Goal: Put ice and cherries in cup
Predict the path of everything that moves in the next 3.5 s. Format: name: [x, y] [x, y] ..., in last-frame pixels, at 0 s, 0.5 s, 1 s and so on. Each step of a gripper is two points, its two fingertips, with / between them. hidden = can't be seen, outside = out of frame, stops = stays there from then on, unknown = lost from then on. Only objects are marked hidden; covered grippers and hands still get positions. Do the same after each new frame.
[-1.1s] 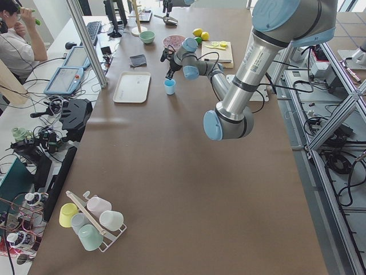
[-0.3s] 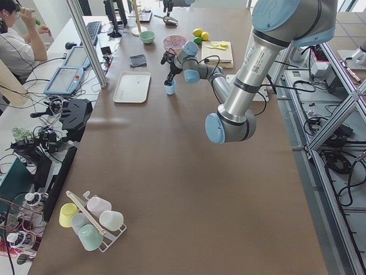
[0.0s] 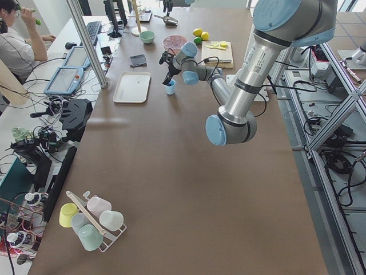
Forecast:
robot's left gripper: [164, 83]/[168, 75] [149, 95]/[154, 83] [131, 118]/[136, 104] [125, 155]/[127, 136] [128, 183]/[129, 163] [132, 191]/[133, 170] [130, 191]/[129, 170] [123, 186]/[123, 165]
robot's right gripper: [167, 16]/[164, 12] [167, 15]/[164, 12] [166, 15]/[163, 10] [163, 13]/[160, 8] stops

